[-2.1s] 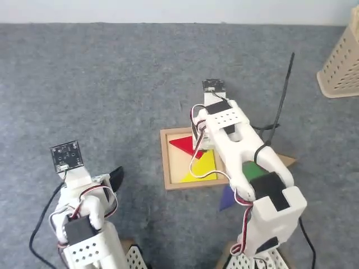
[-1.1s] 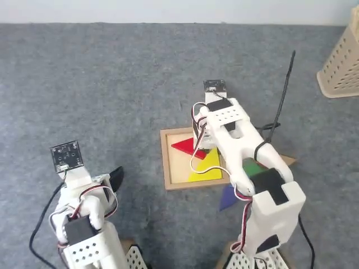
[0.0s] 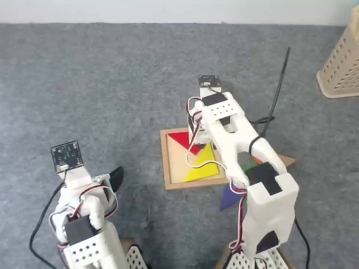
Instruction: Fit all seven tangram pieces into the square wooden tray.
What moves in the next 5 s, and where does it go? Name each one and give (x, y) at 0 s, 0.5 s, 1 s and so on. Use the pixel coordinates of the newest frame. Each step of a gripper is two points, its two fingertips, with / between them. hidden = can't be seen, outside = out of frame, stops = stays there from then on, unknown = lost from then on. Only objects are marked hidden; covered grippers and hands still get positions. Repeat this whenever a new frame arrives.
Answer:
square wooden tray: (194, 157) (194, 157) (194, 157) (194, 156) (192, 158) (190, 162) (186, 168) (186, 170) (186, 170) (186, 171) (190, 161)
large red triangle: (193, 140) (194, 142) (194, 142) (192, 140) (188, 142) (183, 146) (177, 152) (176, 155) (176, 155) (176, 155) (182, 146)
large yellow triangle: (204, 166) (204, 167) (206, 168) (206, 168) (203, 170) (197, 174) (184, 179) (179, 181) (179, 181) (178, 180) (181, 168)
right gripper: (203, 145)/(208, 144) (203, 147)/(209, 146) (205, 149)/(211, 148) (204, 147)/(210, 146) (204, 147)/(210, 146) (200, 149)/(206, 147) (179, 156)/(184, 154) (171, 161)/(176, 157) (187, 158)/(193, 155) (204, 155)/(210, 152) (213, 143)/(219, 142)

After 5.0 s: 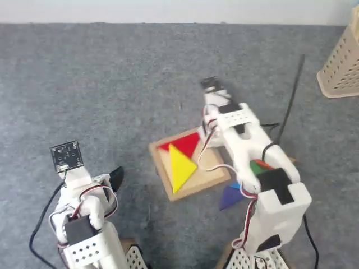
square wooden tray: (190, 161) (197, 152) stops
large red triangle: (182, 146) (194, 136) stops
large yellow triangle: (181, 168) (185, 155) (186, 156) (184, 155) (181, 154) stops
right gripper: (213, 143)/(219, 142) (223, 141)/(229, 141) (212, 147)/(218, 145) (200, 153)/(206, 151) (197, 152)/(202, 149) (215, 153)/(221, 150) (251, 161)/(256, 159) (262, 174)/(267, 171) (251, 171)/(255, 168) (259, 175)/(264, 171) (252, 177)/(257, 173)

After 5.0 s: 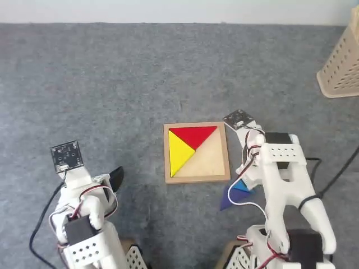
orange parallelogram: hidden hidden hidden (264, 158) (264, 155) (264, 151) (260, 150) (235, 155) (210, 160) (208, 147) (216, 140)
right gripper: (252, 177)/(257, 173) (251, 176)/(256, 172) (260, 161)/(266, 152) (260, 167)/(268, 152) (259, 161)/(269, 148) (259, 155)/(270, 146) (254, 155)/(265, 147) (230, 160)/(240, 151) (206, 165)/(214, 155) (202, 149)/(214, 143) (210, 140)/(223, 136)

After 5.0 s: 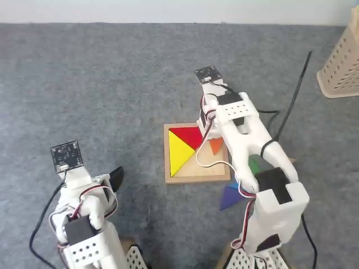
right gripper: (210, 140)/(223, 136) (210, 140)/(223, 136) (210, 141)/(224, 137) (211, 142)/(224, 138) (211, 142)/(224, 138) (211, 143)/(224, 139) (209, 142)/(224, 138) (216, 145)/(229, 141) (219, 147)/(228, 144) (237, 152)/(245, 149) (266, 163)/(273, 159)

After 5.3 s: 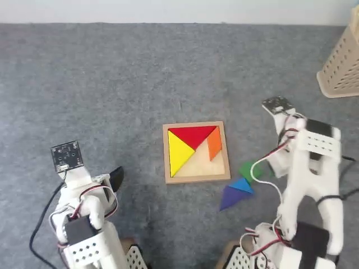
small brown triangle: hidden hidden hidden hidden hidden hidden hidden hidden hidden (250, 133) (220, 138)
right gripper: (283, 170)/(291, 165) (283, 166)/(291, 159) (282, 161)/(291, 152) (283, 168)/(292, 155) (282, 166)/(293, 155) (282, 161)/(294, 155) (284, 169)/(294, 160) (286, 173)/(295, 163) (283, 168)/(293, 159) (256, 145)/(268, 140) (209, 137)/(222, 133)

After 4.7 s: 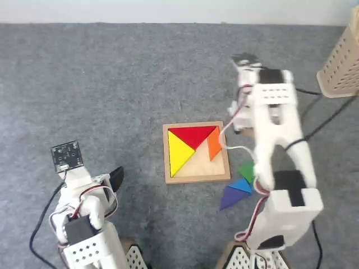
small brown triangle: (250, 133) (200, 141) (200, 146) (201, 150) stops
right gripper: (239, 133)/(252, 128) (190, 140)/(203, 136) (191, 145)/(204, 141) (191, 147)/(205, 145) (193, 146)/(209, 142) (212, 160)/(229, 153) (241, 177)/(258, 165) (241, 177)/(257, 164) (242, 176)/(257, 164) (241, 172)/(256, 161) (227, 162)/(242, 152)

